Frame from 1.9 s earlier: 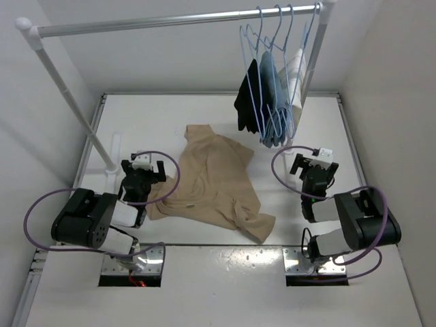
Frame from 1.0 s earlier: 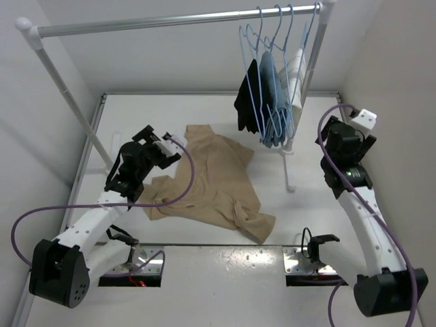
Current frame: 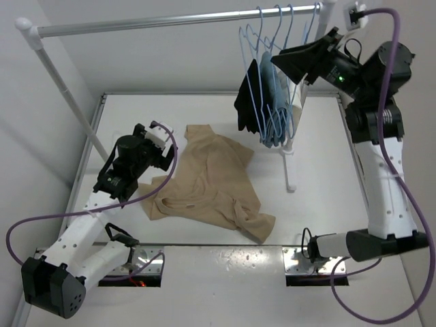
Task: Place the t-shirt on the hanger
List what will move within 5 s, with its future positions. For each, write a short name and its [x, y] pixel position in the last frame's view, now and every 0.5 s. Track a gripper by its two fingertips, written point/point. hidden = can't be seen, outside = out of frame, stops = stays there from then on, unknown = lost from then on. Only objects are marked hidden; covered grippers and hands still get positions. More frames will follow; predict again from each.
light blue wire hanger: [253, 74] [253, 74] [254, 74] [253, 71] [250, 65] [235, 78] [235, 120] [248, 170] [235, 184] [229, 182] [223, 182]
robot's left gripper: [151, 137]/[172, 150] [154, 140]/[175, 153] [156, 142]/[176, 155] [156, 143]/[176, 156] [159, 153]/[174, 167] [167, 178]/[175, 195] [167, 199]/[168, 203] [169, 187]/[169, 187] [176, 174]/[176, 174] [177, 173]/[177, 173] [178, 164]/[178, 164]
robot's right gripper: [273, 57]/[280, 52] [254, 63]/[261, 59] [258, 67]/[268, 66] [251, 69]/[258, 68] [249, 69]/[250, 69] [233, 66]/[234, 65] [237, 123]/[237, 123] [248, 172]/[248, 172] [235, 184]/[235, 184] [230, 184]/[230, 184] [222, 185]/[223, 185]

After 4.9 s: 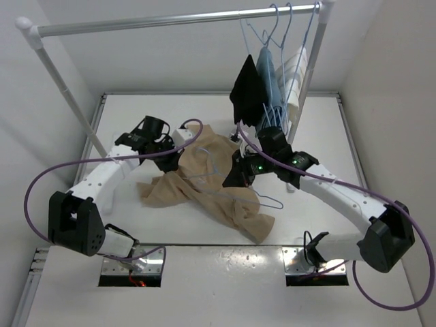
light blue wire hanger: [225, 183] [215, 178] [213, 180] [209, 176] [209, 175] [211, 178] [212, 181] [212, 182] [211, 182] [211, 182] [208, 180]
robot's left gripper: [177, 168]/[177, 168] [193, 162]/[193, 162] [194, 152]/[200, 165] [172, 136]/[183, 158] [175, 133]/[181, 158] [174, 131]/[184, 154] [169, 130]/[181, 151] [149, 129]/[160, 148] [170, 159]/[167, 182] [176, 173]/[175, 178] [180, 174]/[179, 177]
robot's right gripper: [223, 184]/[223, 184] [211, 176]/[212, 175] [207, 180]/[207, 180] [202, 176]/[202, 176] [199, 176]/[199, 176] [201, 179]/[201, 178] [203, 183]/[203, 183] [203, 186]/[204, 186] [203, 185]/[203, 185] [202, 186]/[203, 185] [199, 183]/[199, 182]

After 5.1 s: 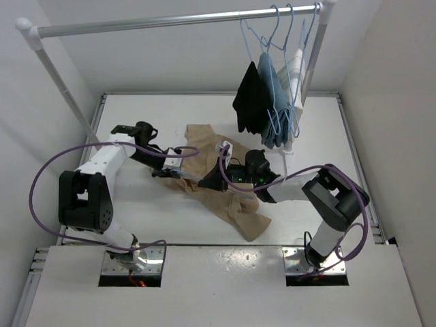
light blue wire hanger: [207, 180] [203, 177] [199, 174] [194, 172] [192, 171] [192, 172] [195, 178] [198, 183] [200, 184] stops
robot's left gripper: [182, 175]/[181, 179] [180, 179]/[180, 180] [173, 177]/[173, 178] [172, 180]/[172, 181] [173, 184]/[174, 185] [173, 184]/[174, 185] [170, 188]/[170, 189] [169, 194]/[169, 195] [184, 185]/[184, 186] [185, 187]/[185, 188] [187, 183]/[186, 185]
robot's right gripper: [198, 183]/[198, 182] [195, 182]/[197, 178] [209, 170]/[224, 161] [218, 174]/[229, 171] [206, 182]/[218, 179] [213, 185]/[217, 184] [240, 191]/[241, 191] [252, 183]/[253, 183] [232, 178]/[232, 177] [224, 187]/[235, 175] [216, 192]/[225, 178]

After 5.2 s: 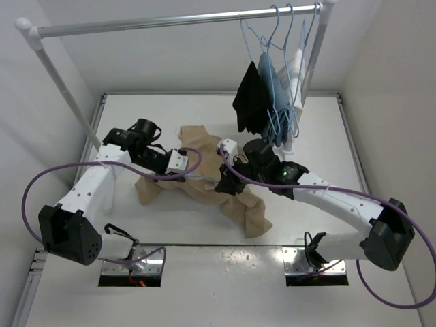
tan t-shirt: [209, 179] [209, 176] [212, 168] [222, 140] [228, 134] [233, 131] [232, 129] [234, 127] [237, 125] [237, 122] [234, 120]
light blue wire hanger: [202, 182] [201, 168] [204, 144] [220, 96] [235, 75] [247, 58] [244, 61] [245, 64] stops
robot's left gripper: [186, 180]/[185, 181] [176, 163]/[175, 175] [151, 123]/[162, 145] [153, 128]/[166, 147] [158, 136]/[170, 155] [158, 139]/[170, 157] [160, 145]/[171, 162] [159, 151]/[171, 168] [158, 155]/[170, 172] stops
robot's right gripper: [216, 187]/[218, 185] [220, 184]/[221, 183] [211, 156]/[212, 155] [225, 107]/[227, 107] [248, 87]/[249, 87] [249, 71]/[250, 71] [236, 82]/[270, 75] [212, 142]/[231, 113] [228, 216]/[243, 200] [272, 192]/[293, 201] [294, 185]/[313, 202]

